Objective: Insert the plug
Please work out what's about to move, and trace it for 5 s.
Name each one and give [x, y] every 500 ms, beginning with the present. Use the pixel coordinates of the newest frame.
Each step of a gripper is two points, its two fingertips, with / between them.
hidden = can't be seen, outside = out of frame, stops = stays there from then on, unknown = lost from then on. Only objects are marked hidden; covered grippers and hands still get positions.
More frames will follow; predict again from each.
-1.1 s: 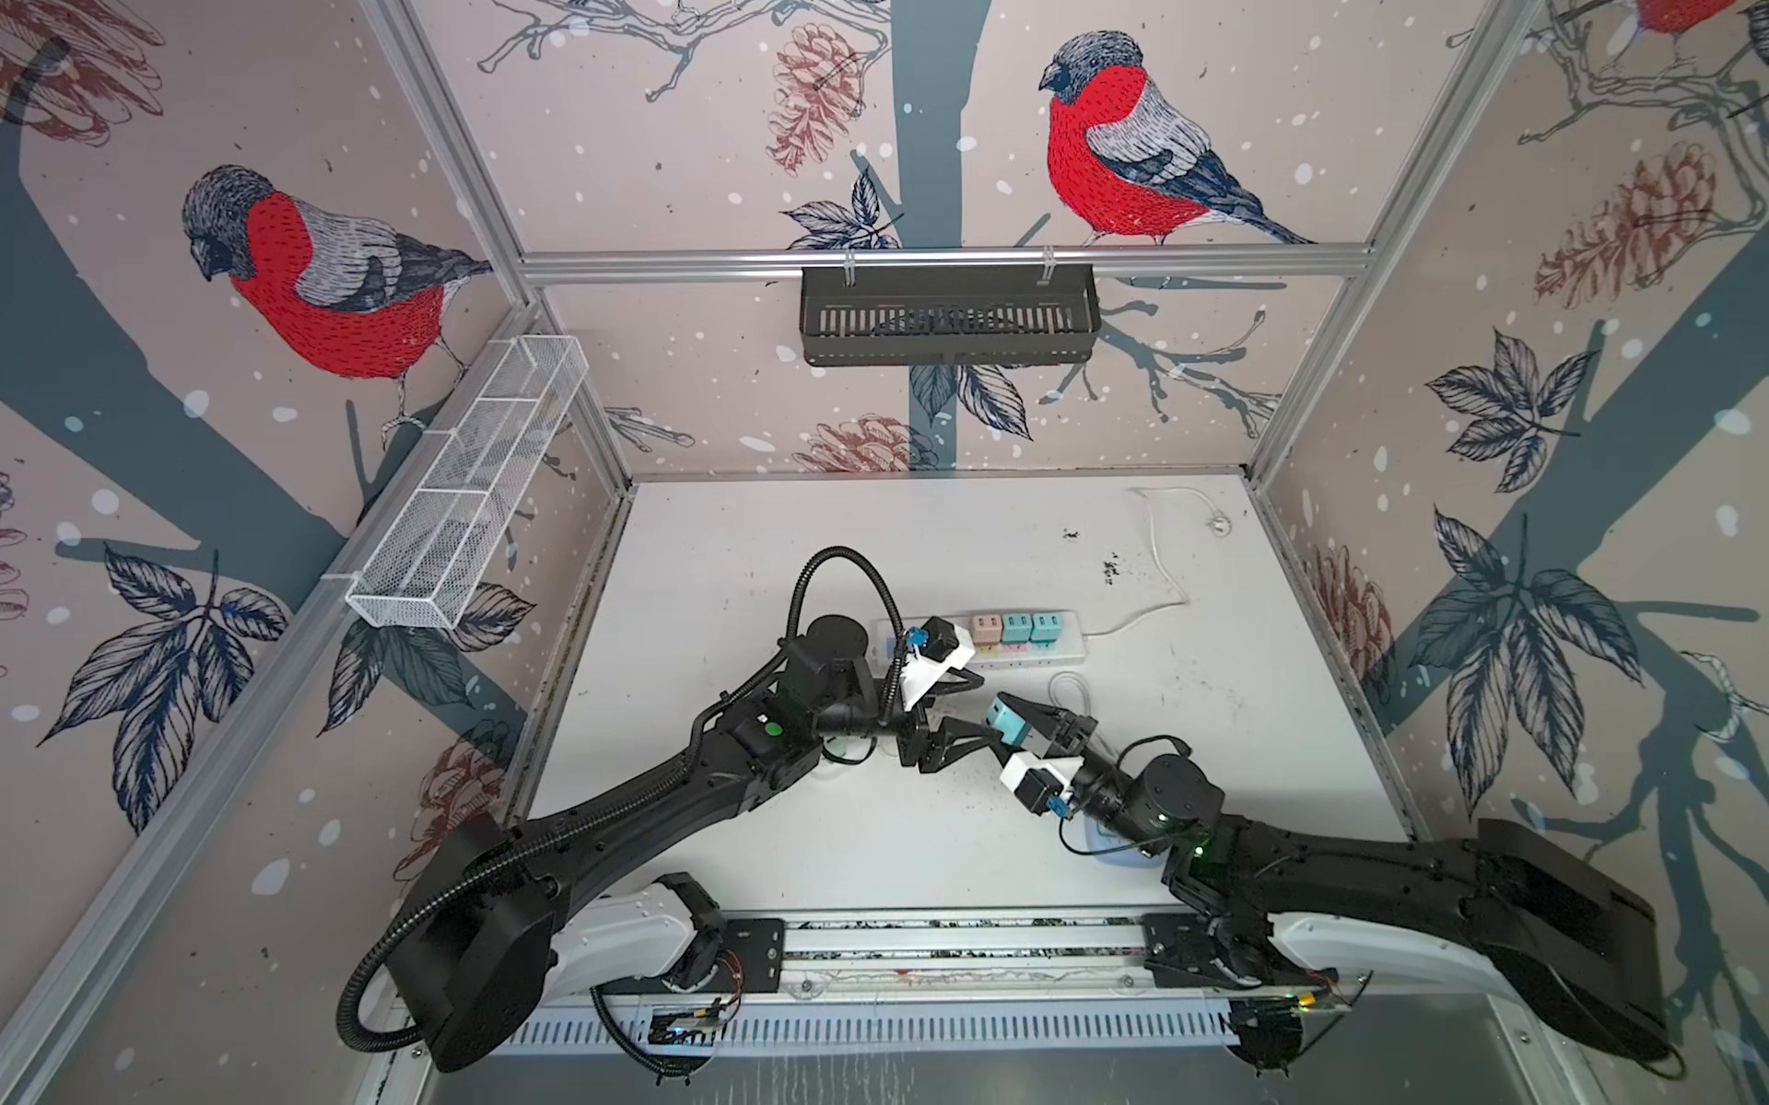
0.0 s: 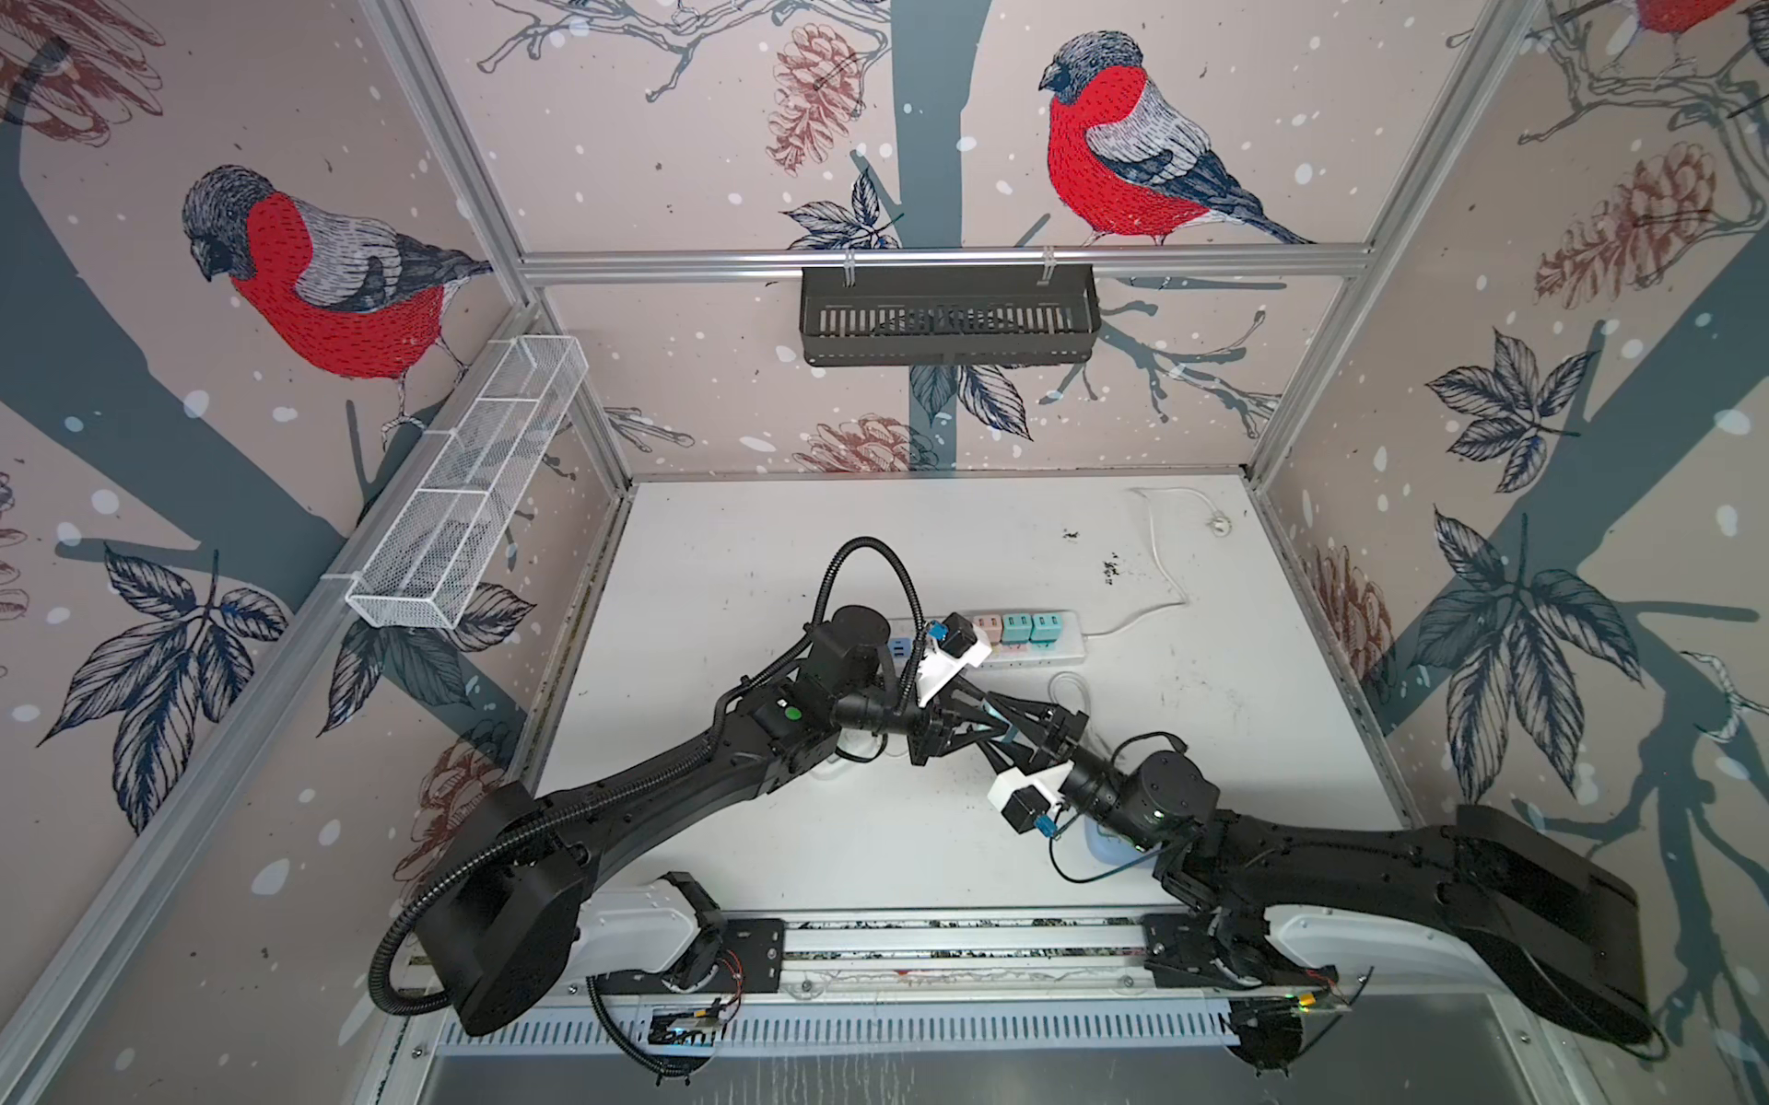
robot's left gripper: [1002, 710]/[1007, 729] [961, 672]/[972, 692] [926, 667]/[938, 689] [936, 645]/[946, 667] [941, 634]/[947, 653] [945, 614]/[950, 632] [954, 619]/[958, 637] stops
robot's right gripper: [969, 728]/[985, 698] [982, 749]/[1030, 678] [1079, 679]/[1155, 636] [1172, 629]/[1241, 638] [1168, 633]/[1232, 649] stops

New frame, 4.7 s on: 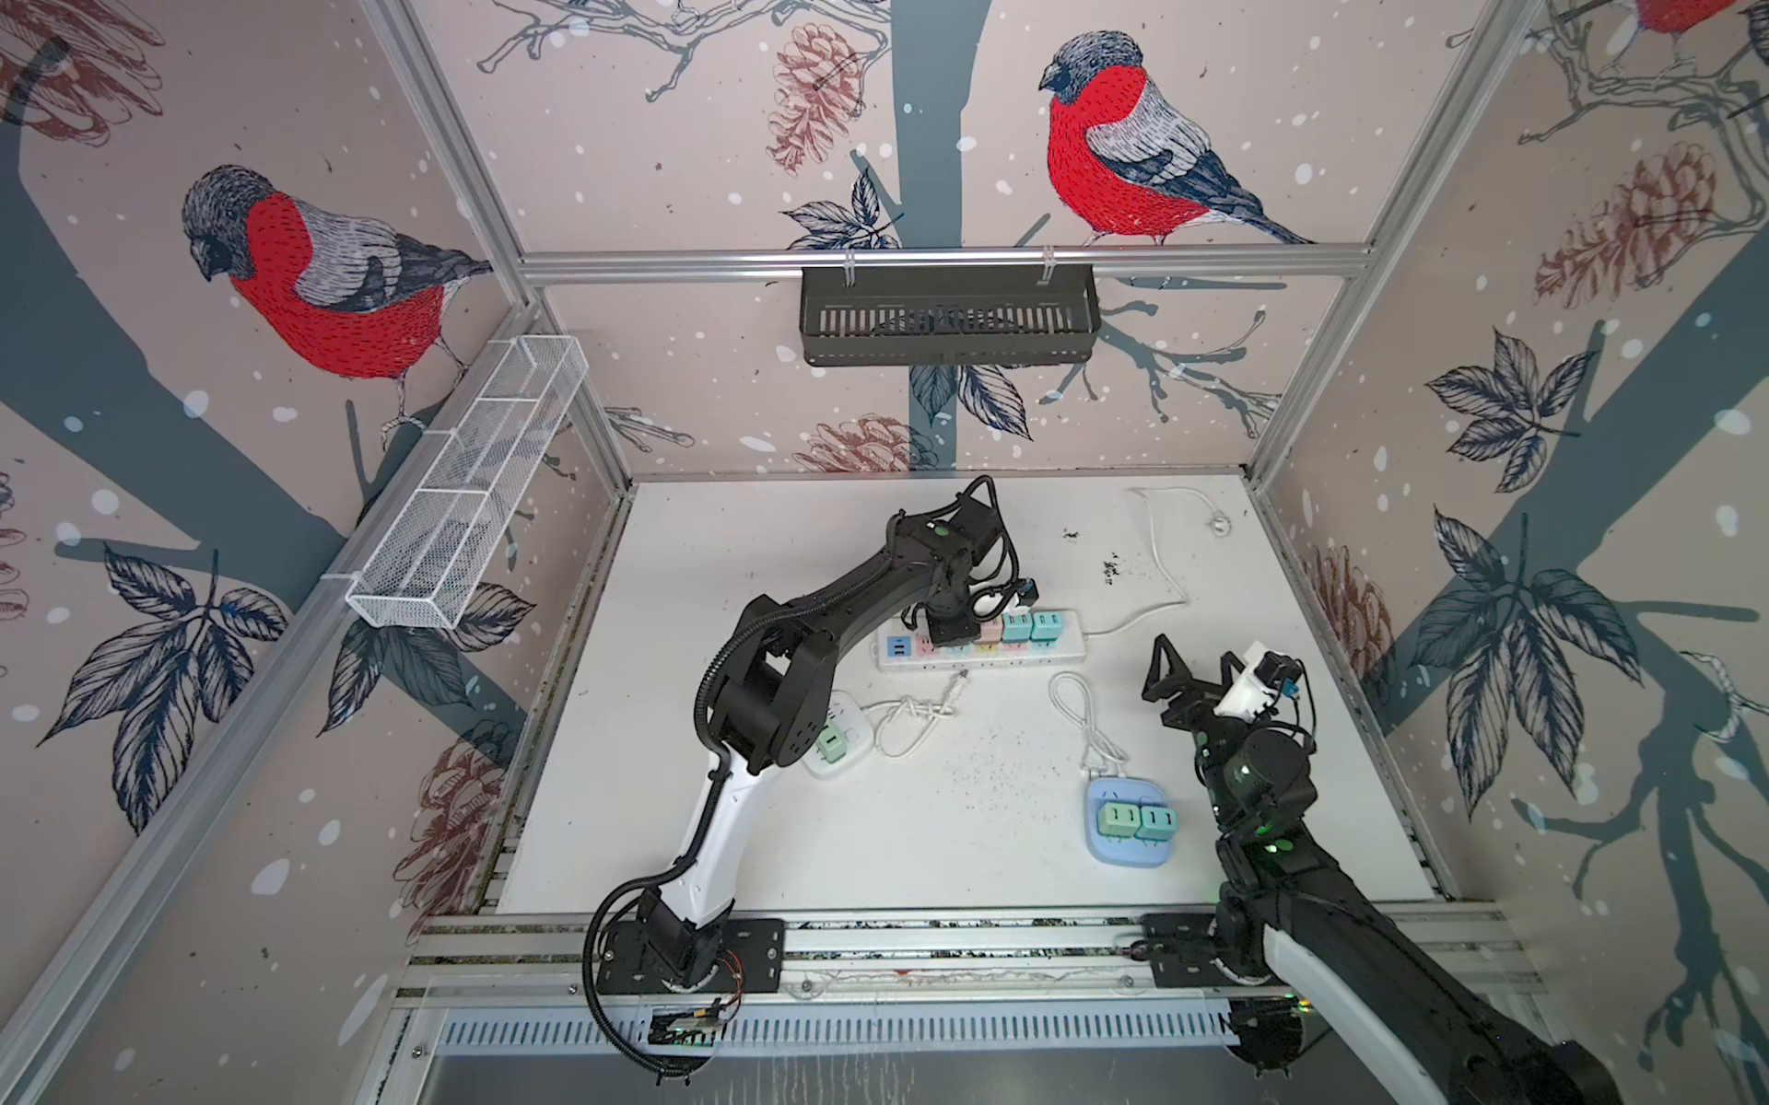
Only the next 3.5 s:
robot's left gripper: [957, 623]/[961, 640] [958, 626]/[961, 642] [963, 589]/[972, 647] [919, 555]/[950, 623] [732, 629]/[803, 649] [690, 640]/[761, 639] [690, 617]/[758, 616] [677, 624]/[745, 613]
robot's right gripper: [1161, 638]/[1224, 654] [1160, 638]/[1223, 655] [1159, 640]/[1222, 656] [1186, 611]/[1247, 640] [1200, 598]/[1273, 628] [1193, 632]/[1269, 656] [1178, 618]/[1252, 635] [1178, 610]/[1251, 627]

